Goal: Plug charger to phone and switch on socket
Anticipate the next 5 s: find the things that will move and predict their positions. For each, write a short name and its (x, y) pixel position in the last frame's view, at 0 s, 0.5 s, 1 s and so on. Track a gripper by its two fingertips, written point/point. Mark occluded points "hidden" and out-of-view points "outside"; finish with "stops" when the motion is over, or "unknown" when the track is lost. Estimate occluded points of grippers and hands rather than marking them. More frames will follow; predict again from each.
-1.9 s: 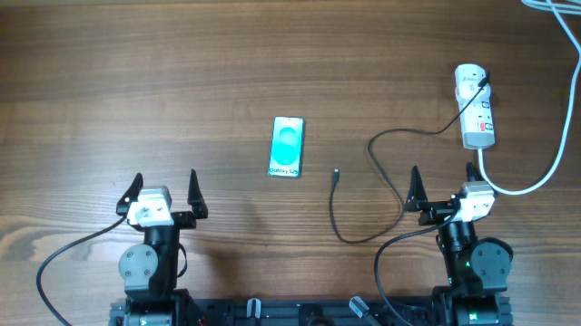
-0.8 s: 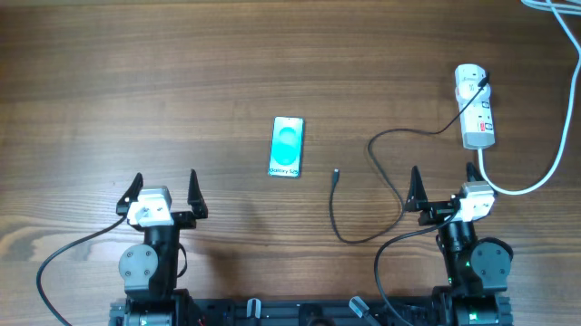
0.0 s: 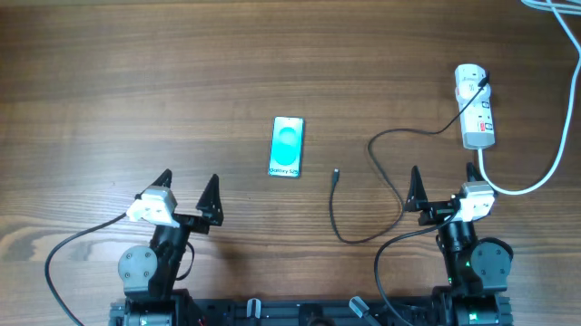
robot's left gripper: (171, 171)/(215, 176) (167, 165)/(213, 172) (173, 157)/(216, 153) (205, 145)/(255, 137) (264, 163)/(312, 162) (263, 125)/(309, 121) (269, 131)/(311, 129) (269, 139)/(310, 139) (268, 144)/(308, 145) (269, 145)/(309, 147) (264, 144)/(303, 146)

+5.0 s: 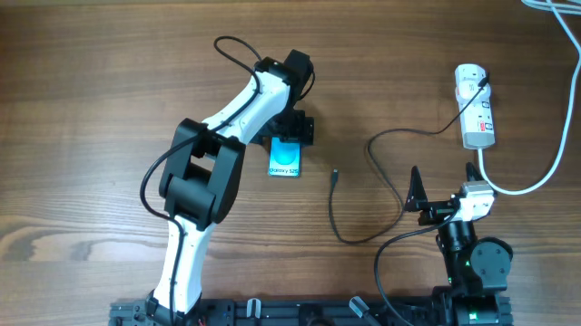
blue-screen smartphone: (286, 147) (286, 147) (287, 147) (288, 156) (292, 167) (292, 167) (292, 167) (289, 168) (315, 165) (318, 119) (309, 101)
robot's left gripper: (264, 144)/(303, 146) (270, 148)/(309, 151) (273, 149)/(306, 150) (274, 156)/(304, 157) (284, 157)/(327, 153) (269, 156)/(310, 152) (274, 163)/(312, 161) (273, 169)/(302, 169) (306, 170)/(335, 164) (317, 122)/(326, 92) (306, 109)/(311, 76)
robot's right gripper: (415, 168)/(466, 163) (415, 168)/(466, 163) (415, 168)/(466, 163) (415, 168)/(466, 163) (415, 168)/(466, 163) (415, 168)/(466, 163) (415, 168)/(466, 163) (415, 168)/(466, 163) (415, 168)/(466, 163) (415, 168)/(466, 163) (413, 166)/(442, 167)

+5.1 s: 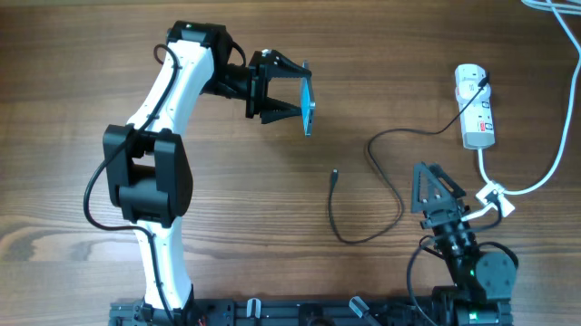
blue-screen smartphone: (307, 99) (302, 95) hidden hidden hidden hidden hidden hidden hidden (297, 91) (258, 91)
robot's left gripper: (305, 108)/(309, 75) (299, 103)/(302, 70) (299, 104)/(302, 69) (299, 104)/(302, 69) (299, 105)/(302, 69) (298, 105)/(302, 69) (297, 105)/(300, 69) (298, 108)/(301, 60) (299, 90)/(300, 79) (294, 86)/(294, 86) (261, 107)/(262, 106)
robot's right gripper: (418, 164)/(430, 165) (403, 101)/(439, 108) (296, 131)/(349, 123) (284, 106)/(318, 105) (290, 99)/(313, 99) (290, 97)/(307, 97) (300, 96)/(301, 96) (309, 93)/(310, 94) (310, 90)/(310, 92) (319, 67)/(351, 105) (330, 128)/(374, 137)

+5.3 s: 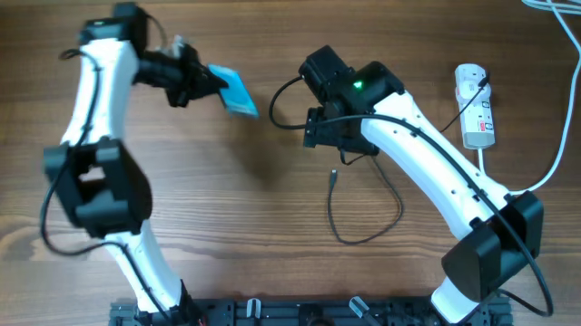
blue-screen smartphone: (232, 91) (232, 76) (231, 65) (231, 65) (231, 65) (231, 65) (231, 65) (231, 65) (252, 71) (272, 77) (290, 78)
black charger cable: (384, 175) (384, 175) (384, 175) (384, 175) (384, 175) (384, 175) (384, 175) (384, 175) (382, 173) (379, 171) (375, 167)
robot's left gripper: (228, 87)/(228, 87) (223, 62)/(223, 62) (223, 62)/(223, 62) (223, 62)/(223, 62) (223, 62)/(223, 62) (223, 62)/(223, 62) (223, 62)/(223, 62) (223, 62)/(223, 62) (230, 53)/(230, 53) (268, 70)/(268, 70) (294, 72)/(294, 72)
robot's right gripper: (317, 139)/(359, 144) (322, 167)/(346, 172) (328, 181)/(346, 186) (327, 185)/(339, 188) (330, 185)/(337, 187) (328, 186)/(338, 188) (329, 187)/(334, 189) (330, 188)/(332, 189) (324, 178)/(324, 178) (310, 183)/(311, 183) (298, 172)/(299, 172)

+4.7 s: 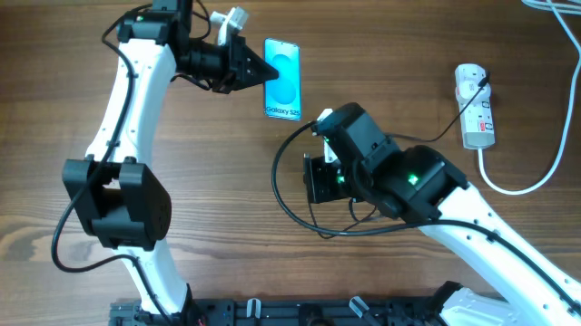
blue-screen smartphone: (282, 80) (296, 76) (300, 81) (298, 80) (296, 79) (295, 78) (297, 80) stops
black charger cable: (378, 171) (373, 165) (374, 162) (373, 162) stops
robot's left gripper: (277, 75)/(277, 75) (290, 73)/(291, 73) (295, 79)/(295, 79) stops
robot's right gripper: (307, 178)/(307, 178) (299, 164)/(300, 164) (301, 157)/(301, 157) (298, 155)/(299, 155) (296, 155)/(297, 155) (294, 154)/(294, 154) stops

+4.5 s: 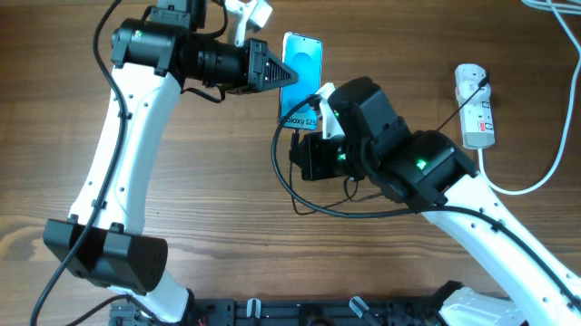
blue-screen smartphone: (300, 81) (299, 82) (298, 83) (298, 84) (298, 84) (298, 84) (299, 85) (300, 85) (296, 85) (286, 87) (276, 90)
robot's left gripper: (294, 78)/(295, 78) (292, 79)/(292, 79) (292, 80)/(292, 80) (291, 81)/(291, 81) (291, 81)/(292, 81) (291, 81)/(292, 81) (293, 82)/(294, 82) (293, 82)/(293, 82) (293, 81)/(294, 81) (293, 82)/(293, 82) (272, 87)/(272, 87)
robot's right gripper: (293, 154)/(293, 154) (291, 155)/(292, 155) (291, 155)/(291, 155) (291, 155)/(291, 155) (292, 157)/(292, 157) (291, 158)/(292, 158) (291, 158)/(291, 158) (292, 156)/(292, 156) (292, 154)/(292, 154) (291, 147)/(296, 147) (290, 154)/(336, 153)

